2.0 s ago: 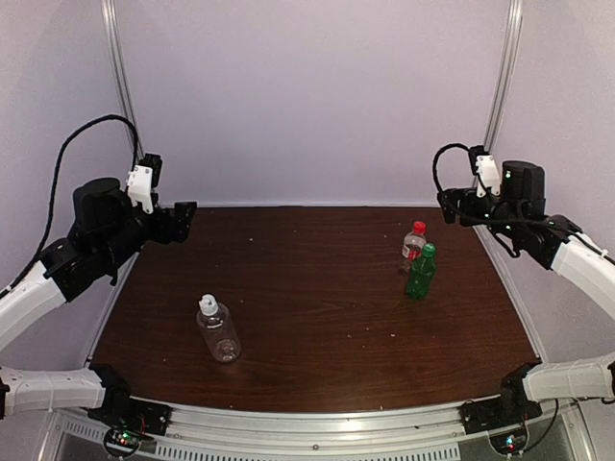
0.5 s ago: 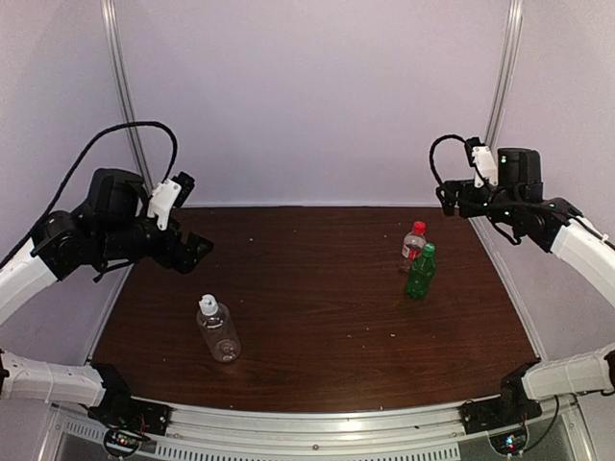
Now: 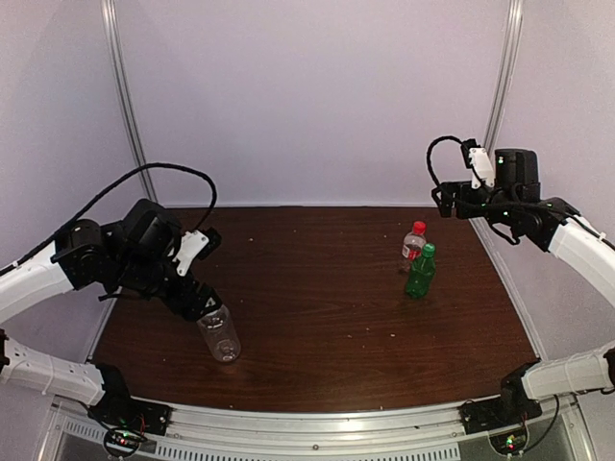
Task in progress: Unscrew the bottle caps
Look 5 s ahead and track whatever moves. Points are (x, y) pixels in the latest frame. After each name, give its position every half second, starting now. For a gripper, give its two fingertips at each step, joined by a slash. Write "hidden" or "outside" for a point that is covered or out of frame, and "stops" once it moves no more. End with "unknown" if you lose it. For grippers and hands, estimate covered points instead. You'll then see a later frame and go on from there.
clear plastic bottle: (219, 332) (222, 331) (227, 329) (281, 298) (315, 281) (326, 283) (324, 272) (321, 266) (330, 265) (321, 290) (316, 289)
white bottle cap: (209, 304) (212, 303) (215, 299) (260, 265) (288, 240) (297, 241) (292, 232) (287, 228) (299, 228) (290, 251) (287, 245)
robot's left gripper: (195, 284)/(220, 304) (204, 296)/(221, 310) (210, 298)/(220, 306) (267, 261)/(276, 268) (296, 233)/(302, 239) (303, 239)/(307, 244) (295, 227)/(300, 231) (285, 223)/(293, 222) (262, 207)/(277, 215) (279, 221)/(279, 252) (294, 239)/(291, 250)
robot's right gripper: (432, 193)/(466, 190) (430, 197)/(464, 193) (430, 201)/(464, 197) (403, 211)/(429, 197) (340, 285)/(352, 252) (315, 293)/(323, 258) (310, 277)/(316, 256) (305, 267)/(319, 245) (314, 270)/(325, 249) (310, 300)/(308, 278) (307, 299)/(301, 279)

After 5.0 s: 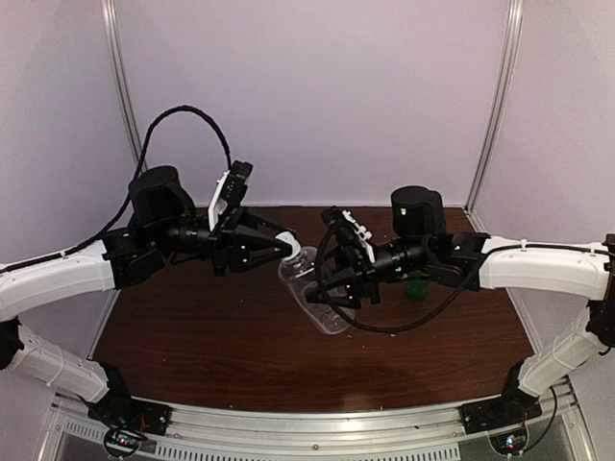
clear plastic bottle: (316, 289) (319, 258) (323, 261) (323, 282) (320, 291) (323, 276) (326, 261) (329, 259) (327, 275) (319, 286) (317, 272)
white bottle cap: (287, 245) (293, 212) (299, 216) (297, 237) (296, 242) (299, 229) (303, 215) (306, 212) (300, 230) (294, 236) (295, 220)
robot's left gripper: (294, 239)/(291, 249) (296, 206)/(302, 209) (286, 198)/(305, 207) (293, 207)/(294, 243) (311, 239)/(306, 257) (308, 218)/(310, 227) (306, 207)/(316, 208) (272, 187)/(293, 193) (273, 184)/(278, 215) (306, 217)/(297, 244) (306, 221)/(302, 232)
robot's right gripper: (307, 298)/(301, 278) (304, 258)/(313, 240) (309, 260)/(321, 243) (313, 291)/(309, 271) (315, 298)/(306, 279) (310, 274)/(310, 255) (312, 256)/(323, 240) (315, 258)/(324, 241) (318, 283)/(317, 264) (312, 292)/(304, 275) (309, 281)/(304, 263)

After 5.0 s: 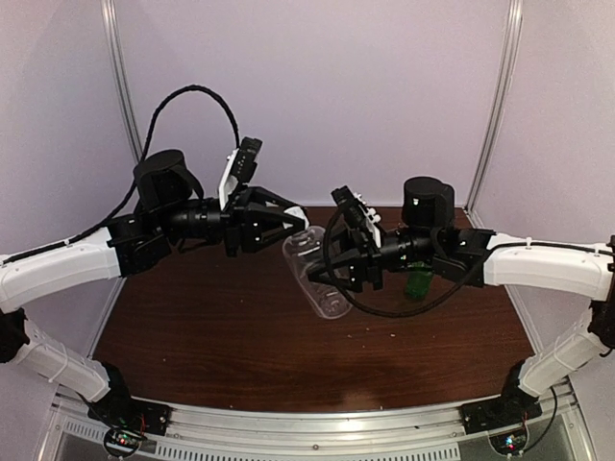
clear plastic bottle: (317, 271) (324, 250) (325, 253) (323, 269) (321, 281) (322, 275) (324, 258) (326, 256) (324, 273) (317, 284) (317, 284)
white bottle cap: (295, 219) (299, 203) (304, 205) (300, 222) (296, 231) (297, 226) (300, 212) (303, 211) (300, 227) (292, 236) (293, 234)
robot's left gripper: (306, 215)/(305, 225) (305, 198)/(314, 199) (291, 193)/(314, 205) (295, 195)/(298, 230) (312, 226)/(306, 249) (312, 226)/(308, 238) (307, 202)/(315, 204) (302, 201)/(322, 205) (299, 203)/(298, 222) (302, 216)/(289, 240) (301, 225)/(292, 242)
robot's right gripper: (309, 274)/(306, 256) (310, 248)/(321, 233) (310, 251)/(319, 236) (315, 279)/(312, 260) (314, 289)/(305, 271) (312, 286)/(305, 268) (309, 254)/(317, 239) (311, 257)/(319, 241) (313, 278)/(314, 259) (309, 290)/(303, 273) (311, 288)/(302, 272)

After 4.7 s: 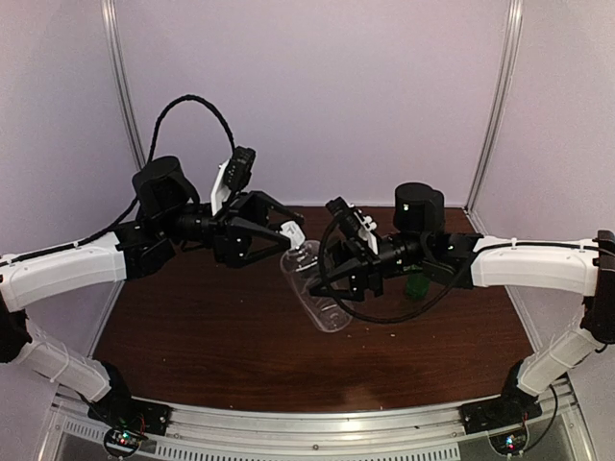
clear plastic bottle: (317, 285) (317, 284) (319, 255) (325, 248) (325, 248) (326, 251) (322, 271) (320, 282) (319, 281) (319, 277) (321, 271)
white bottle cap: (292, 234) (294, 233) (299, 204) (302, 199) (302, 200) (306, 203) (301, 220) (298, 229) (297, 226) (281, 209) (250, 222)
robot's left gripper: (302, 221)/(290, 244) (300, 227)/(294, 238) (302, 197)/(307, 201) (307, 198)/(317, 198) (307, 196)/(317, 196) (301, 196)/(319, 204) (293, 191)/(294, 222) (310, 224)/(302, 248) (310, 230)/(306, 241) (298, 200)/(300, 209) (253, 218)/(263, 222)
robot's right gripper: (311, 290)/(302, 273) (311, 288)/(302, 272) (307, 252)/(312, 236) (314, 245)/(326, 232) (313, 245)/(325, 231) (312, 251)/(321, 236) (315, 276)/(312, 258) (314, 287)/(305, 270) (315, 288)/(306, 272) (309, 279)/(305, 263) (310, 274)/(310, 258)

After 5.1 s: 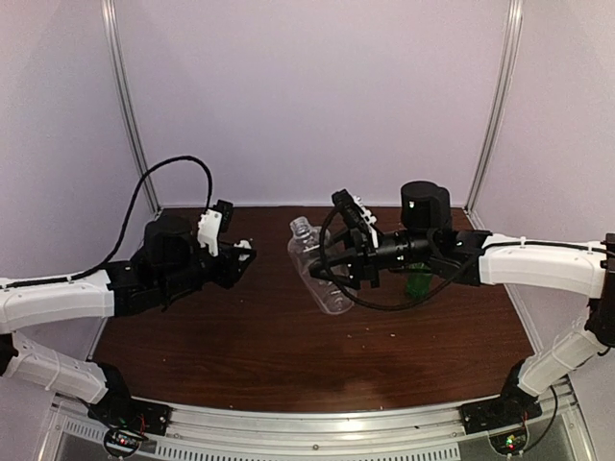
clear plastic bottle: (322, 268) (323, 268) (326, 273) (326, 273) (326, 273) (323, 278) (319, 278) (317, 280) (316, 282) (315, 282) (308, 283)
white bottle cap: (242, 250) (232, 299) (238, 308) (239, 311) hidden (239, 311) stops
robot's left gripper: (243, 248)/(254, 252) (229, 297)/(240, 301) (234, 305)/(246, 309) (235, 307)/(251, 313) (231, 288)/(256, 296) (250, 230)/(267, 245) (282, 226)/(286, 244) (298, 239)/(301, 254) (302, 243)/(303, 252) (301, 244)/(303, 252) (294, 244)/(298, 253)
robot's right gripper: (311, 272)/(311, 256) (313, 272)/(313, 257) (314, 276)/(315, 261) (315, 276)/(315, 262) (315, 276)/(316, 261) (313, 282)/(313, 267) (307, 283)/(306, 268) (305, 285)/(304, 270) (306, 287)/(304, 272) (305, 288)/(304, 271) (304, 293)/(307, 263)

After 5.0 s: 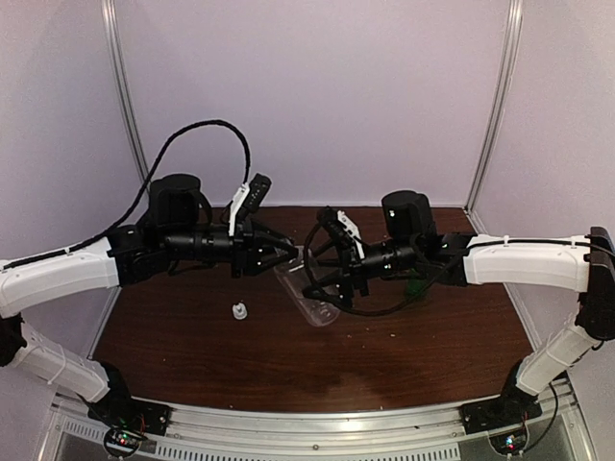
clear plastic bottle: (307, 283) (265, 261) (239, 254) (231, 271) stops
green plastic bottle: (421, 273) (421, 273) (421, 273) (421, 273) (421, 273) (421, 273) (421, 273) (417, 272) (408, 269) (354, 259) (314, 271)
robot's left gripper: (293, 245)/(297, 253) (253, 229)/(262, 235) (228, 225)/(239, 229) (225, 244)/(236, 247) (223, 245)/(237, 249) (205, 227)/(237, 235) (188, 223)/(222, 226) (200, 222)/(230, 228) (220, 220)/(243, 230) (259, 224)/(278, 246) (295, 252)/(310, 285)
robot's right gripper: (304, 293)/(307, 262) (312, 278)/(327, 251) (337, 254)/(362, 232) (375, 235)/(406, 220) (406, 226)/(439, 217) (419, 235)/(450, 228) (418, 245)/(439, 242) (419, 252)/(431, 250) (411, 247)/(420, 245) (364, 230)/(369, 226) (326, 242)/(328, 239)

